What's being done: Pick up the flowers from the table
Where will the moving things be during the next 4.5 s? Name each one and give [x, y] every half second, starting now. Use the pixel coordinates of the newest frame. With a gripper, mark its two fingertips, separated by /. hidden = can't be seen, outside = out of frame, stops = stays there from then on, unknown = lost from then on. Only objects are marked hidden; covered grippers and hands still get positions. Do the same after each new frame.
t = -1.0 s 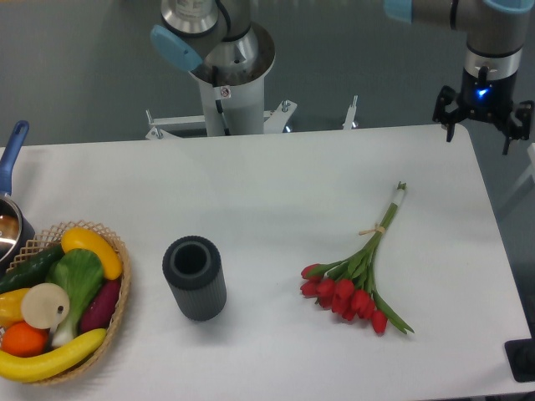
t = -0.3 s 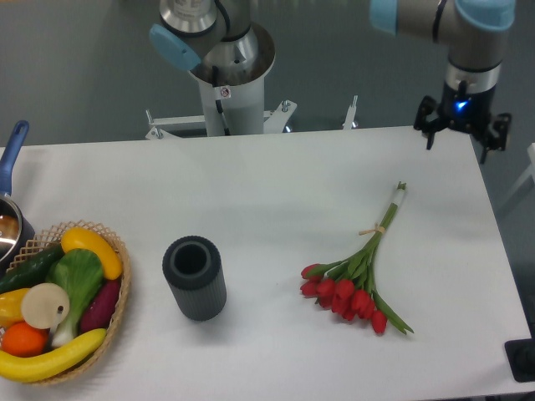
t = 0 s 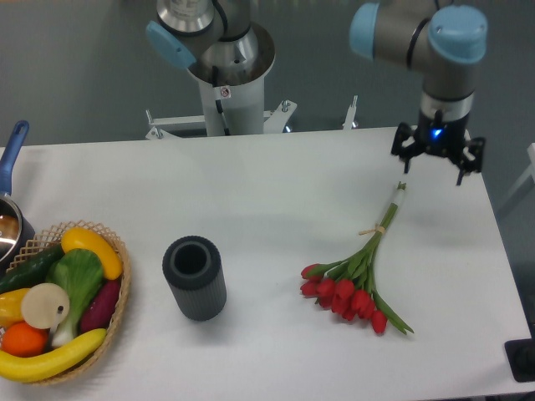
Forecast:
bouquet of red tulips: [359, 272] [359, 272] [359, 272] [359, 272] [359, 272] [359, 272] [361, 273] [394, 252] [451, 212] [489, 185]
gripper: [457, 181]/[408, 171] [423, 218]/[379, 206] [388, 246]/[346, 229] [377, 263]/[337, 245] [384, 272]/[344, 253] [379, 272]/[345, 256] [369, 268]/[355, 262] [377, 258]/[370, 256] [453, 210]/[443, 209] [506, 182]/[494, 182]

